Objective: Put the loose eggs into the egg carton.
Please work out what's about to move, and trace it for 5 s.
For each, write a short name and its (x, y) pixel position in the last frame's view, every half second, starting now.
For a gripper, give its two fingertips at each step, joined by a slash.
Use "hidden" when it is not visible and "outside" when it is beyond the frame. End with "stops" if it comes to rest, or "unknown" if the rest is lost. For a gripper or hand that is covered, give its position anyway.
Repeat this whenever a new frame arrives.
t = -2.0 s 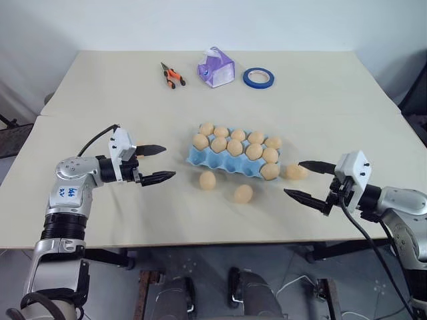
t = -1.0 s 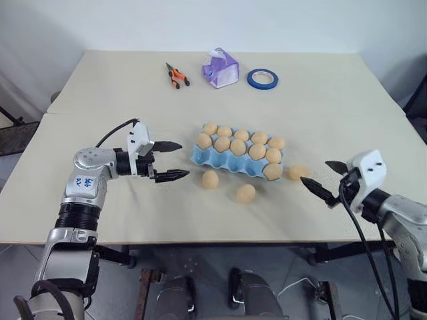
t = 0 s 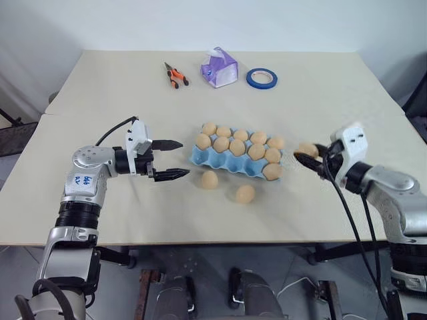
brown egg: (307, 151) (256, 154) (251, 165) (253, 168) stops
brown egg: (246, 194) (247, 195) (244, 194) (246, 195) (245, 194) (240, 191) (228, 184) (243, 181) (231, 188) (244, 198) (239, 179)
left gripper: (183, 145)/(190, 171) (183, 147)/(191, 171) (184, 145)/(192, 170) (184, 145)/(192, 170) (172, 155)/(178, 180) (155, 170)/(158, 198) (149, 168)/(153, 196) (150, 167)/(155, 194) (150, 166)/(156, 193) (152, 164)/(158, 192) (152, 162)/(158, 190)
right gripper: (313, 144)/(294, 153) (262, 147)/(245, 156) (268, 148)/(247, 164) (283, 195)/(267, 218) (272, 194)/(257, 218) (245, 184)/(232, 202) (238, 189)/(235, 191) (240, 186)/(232, 197) (256, 187)/(240, 208) (242, 179)/(225, 199) (244, 170)/(228, 183)

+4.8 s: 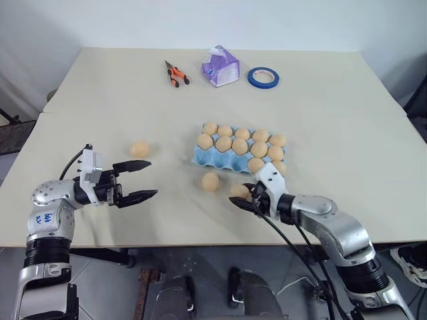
brown egg: (240, 193) (239, 157) (237, 159) (234, 161) (236, 161) (239, 161) (243, 162) stops
brown egg: (210, 181) (208, 181) (208, 182) (207, 182) (209, 182) (211, 181) (212, 180) (225, 143) (226, 149) (224, 157) (224, 159)
left gripper: (151, 163)/(158, 191) (153, 161)/(159, 189) (149, 160)/(156, 187) (145, 160)/(153, 186) (167, 166)/(181, 190) (197, 170)/(216, 190) (206, 171)/(223, 183) (219, 135)/(239, 145) (225, 135)/(245, 148) (208, 148)/(227, 167) (149, 160)/(166, 180)
right gripper: (243, 184)/(229, 198) (246, 149)/(228, 161) (257, 159)/(241, 178) (267, 170)/(255, 195) (284, 173)/(274, 201) (293, 175)/(282, 203) (293, 175)/(280, 202) (293, 175)/(280, 201) (293, 177)/(280, 204) stops

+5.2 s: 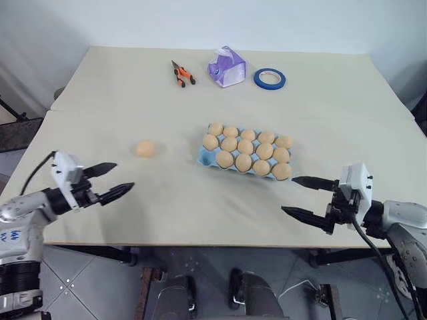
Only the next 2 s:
brown egg: (145, 149) (145, 149) (150, 151) (175, 153) (199, 154)
left gripper: (117, 164)/(135, 183) (120, 142)/(140, 157) (149, 139)/(167, 153) (177, 138)/(191, 155) (205, 137)/(215, 157)

